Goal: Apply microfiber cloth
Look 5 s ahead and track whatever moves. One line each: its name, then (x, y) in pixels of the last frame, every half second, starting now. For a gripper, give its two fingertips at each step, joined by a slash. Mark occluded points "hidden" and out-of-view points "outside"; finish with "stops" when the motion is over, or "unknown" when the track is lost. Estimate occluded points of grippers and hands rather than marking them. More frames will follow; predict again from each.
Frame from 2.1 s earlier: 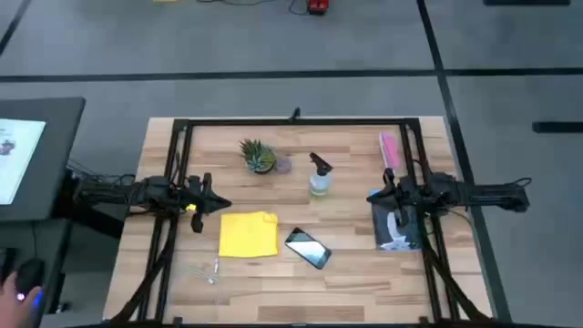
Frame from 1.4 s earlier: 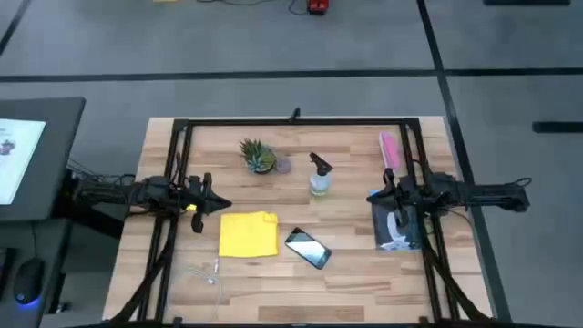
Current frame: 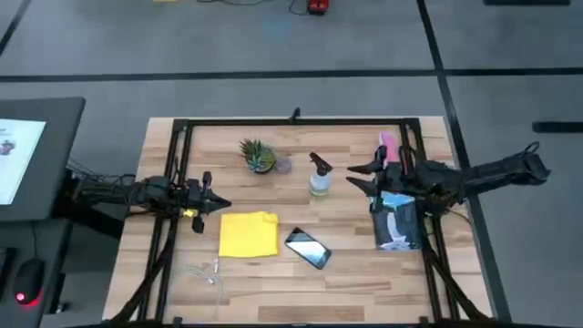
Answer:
spray bottle: (320, 176) (320, 176) (320, 176) (320, 176) (319, 176) (325, 190) (341, 228) (352, 252) (355, 260) (355, 267) (353, 270)
right gripper: (346, 178)/(347, 169) (331, 183)/(340, 168) (317, 182)/(331, 165) (310, 173)/(324, 158) (310, 168)/(320, 159) (320, 179)/(326, 172) (339, 214)/(343, 206) (348, 241)/(351, 232) (349, 254)/(351, 245) (348, 266)/(350, 255) (347, 271)/(349, 255)

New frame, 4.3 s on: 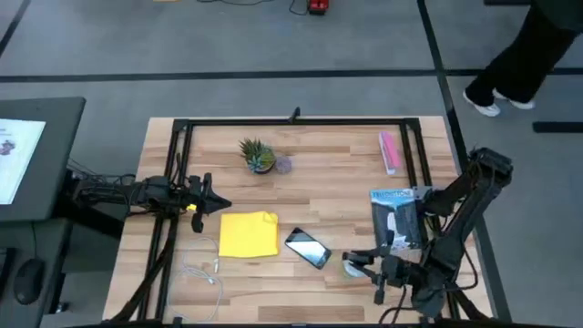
black smartphone: (308, 248) (308, 248) (308, 248) (308, 248) (308, 248) (308, 248) (305, 238) (301, 225) (298, 212) stops
left gripper: (231, 204)/(231, 202) (231, 204)/(231, 202) (231, 203)/(231, 201) (236, 204)/(237, 200) (261, 224)/(267, 215) (287, 245)/(298, 230) (290, 240)/(302, 224) (288, 230)/(299, 213) (286, 219)/(297, 202) (280, 213)/(289, 196) (284, 215)/(293, 198)
right gripper: (349, 262)/(351, 252) (347, 270)/(349, 256) (350, 272)/(352, 252) (363, 264)/(365, 243) (359, 251)/(362, 231) (356, 238)/(359, 218) (352, 225)/(356, 207) (348, 211)/(353, 196) (344, 198)/(350, 184) (328, 180)/(335, 170) (306, 180)/(315, 173)

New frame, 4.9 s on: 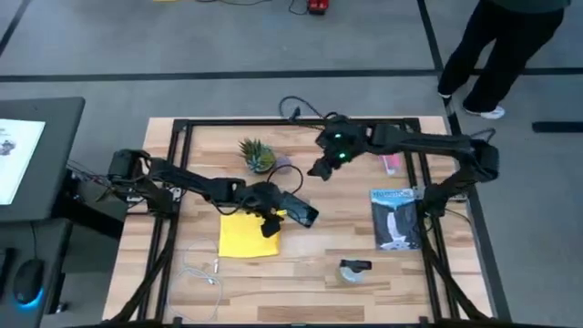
black smartphone: (297, 209) (297, 209) (297, 209) (298, 210) (297, 209) (312, 204) (312, 200) (312, 195) (312, 193) (312, 192) (316, 189)
left gripper: (283, 215)/(292, 198) (287, 216)/(296, 199) (291, 216)/(299, 200) (296, 216)/(302, 200) (293, 216)/(299, 198) (284, 220)/(277, 198) (293, 215)/(288, 196) (302, 211)/(299, 194) (306, 209)/(304, 195) (288, 211)/(287, 201) (264, 222)/(265, 216)
right gripper: (308, 174)/(317, 167) (300, 201)/(309, 198) (300, 204)/(308, 201) (300, 207)/(308, 204) (300, 207)/(305, 204) (311, 204)/(314, 200) (311, 201)/(313, 197) (311, 198)/(312, 194) (310, 196)/(311, 192) stops

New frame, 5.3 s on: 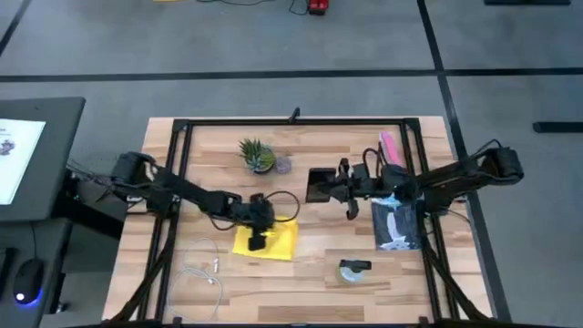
black smartphone: (321, 185) (330, 183) (327, 181) (321, 187) (322, 184) (324, 186) (325, 187) (321, 195) (315, 204) (311, 206) (310, 207)
yellow microfiber cloth: (266, 237) (309, 221) (300, 221) (283, 212) (302, 225) (310, 224) (319, 223) stops
left gripper: (269, 231)/(270, 227) (312, 217)/(312, 213) (304, 212)/(303, 209) (282, 205)/(281, 202) (309, 216)/(309, 213) (309, 222)/(308, 215) (309, 228)/(308, 217) (303, 225)/(302, 214) (298, 220)/(298, 210) (306, 223)/(305, 209) (313, 217)/(311, 208)
right gripper: (315, 187)/(316, 183) (326, 187)/(327, 183) (322, 186)/(323, 182) (318, 191)/(319, 188) (319, 190)/(320, 186) (320, 192)/(321, 188) (321, 194)/(322, 190) (318, 200)/(319, 196) (313, 207)/(314, 203) stops

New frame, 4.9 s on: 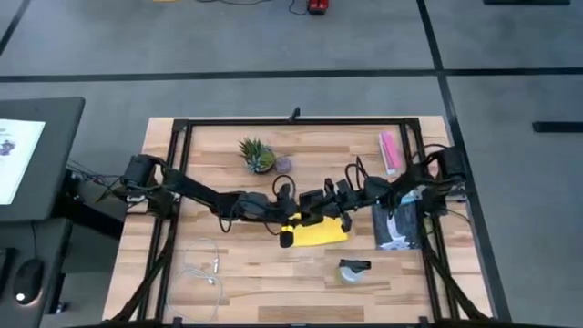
spray bottle: (353, 270) (353, 270) (353, 270) (353, 270) (353, 270) (353, 270) (353, 270) (353, 270) (348, 268) (343, 267) (339, 266)
right gripper: (310, 210)/(311, 206) (321, 207)/(318, 197) (343, 224)/(338, 212) (364, 251)/(357, 239) (374, 270)/(365, 256) (369, 270)/(360, 250) (362, 276)/(350, 254) (357, 286)/(343, 263) (349, 280)/(341, 261) (340, 273)/(339, 258) (332, 267)/(337, 255)

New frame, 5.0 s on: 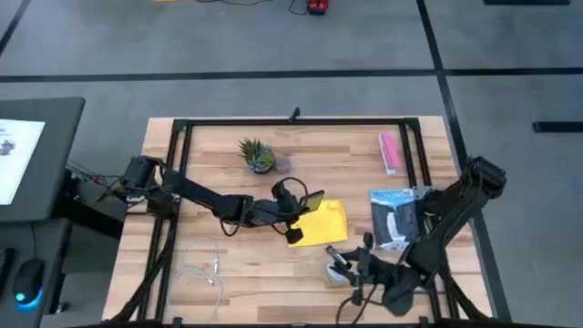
spray bottle: (339, 266) (336, 264) (334, 262) (334, 261) (334, 259) (332, 256) (332, 248) (333, 243) (332, 241) stops
right gripper: (332, 267)/(337, 255) (329, 265)/(336, 252) (328, 266)/(335, 249) (331, 274)/(337, 251) (334, 267)/(339, 244) (332, 266)/(339, 241) (332, 259)/(339, 233) (334, 252)/(341, 224) (332, 248)/(339, 219) (327, 245)/(335, 216) (324, 243)/(332, 214)

